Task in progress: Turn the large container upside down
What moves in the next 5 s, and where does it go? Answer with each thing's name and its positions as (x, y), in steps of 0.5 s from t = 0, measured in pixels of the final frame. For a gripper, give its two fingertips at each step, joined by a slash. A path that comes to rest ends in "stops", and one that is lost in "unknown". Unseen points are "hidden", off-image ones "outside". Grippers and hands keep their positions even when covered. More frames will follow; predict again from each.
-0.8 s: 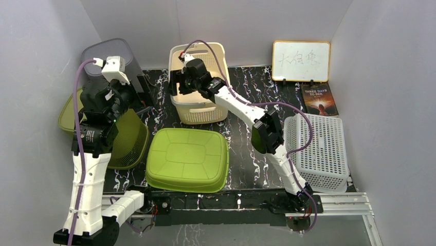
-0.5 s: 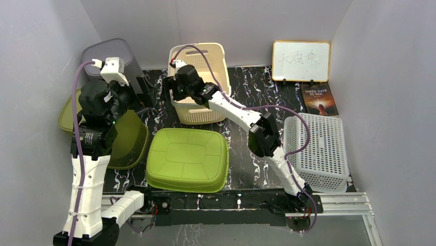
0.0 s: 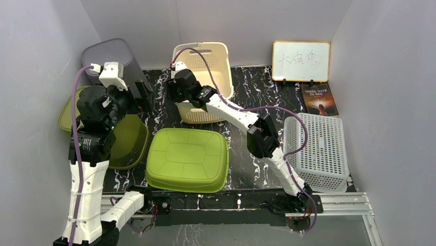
cream perforated laundry basket: (202, 86) (200, 83) (177, 82) (186, 80) (189, 80) (189, 82) (188, 82) (187, 74) (183, 74) (184, 73) (190, 72)
robot's right gripper: (169, 97)/(177, 94) (174, 93)/(180, 92) (170, 81)/(173, 82) (202, 78)/(203, 79) (204, 85)/(208, 87) (202, 80)/(205, 82) (199, 83)/(201, 85) (201, 85)/(201, 85) (203, 78)/(202, 79) (199, 78)/(198, 79) (218, 83)/(216, 86)

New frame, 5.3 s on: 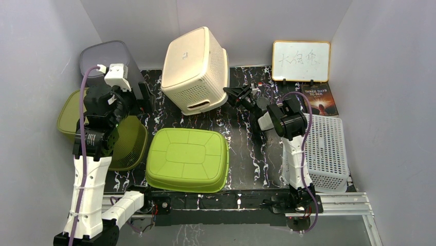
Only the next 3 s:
cream perforated laundry basket: (195, 73) (197, 77) (198, 81) stops
robot's left gripper: (129, 96)/(154, 95) (130, 96)/(155, 96) (131, 96)/(156, 96) (134, 100)/(158, 99) (139, 108)/(162, 107) (141, 113)/(163, 111) (142, 117)/(164, 115)
robot's right gripper: (224, 88)/(222, 92) (224, 95)/(224, 98) (227, 99)/(229, 103) (236, 92)/(251, 99) (242, 93)/(262, 95) (245, 101)/(267, 100) (245, 105)/(267, 102)

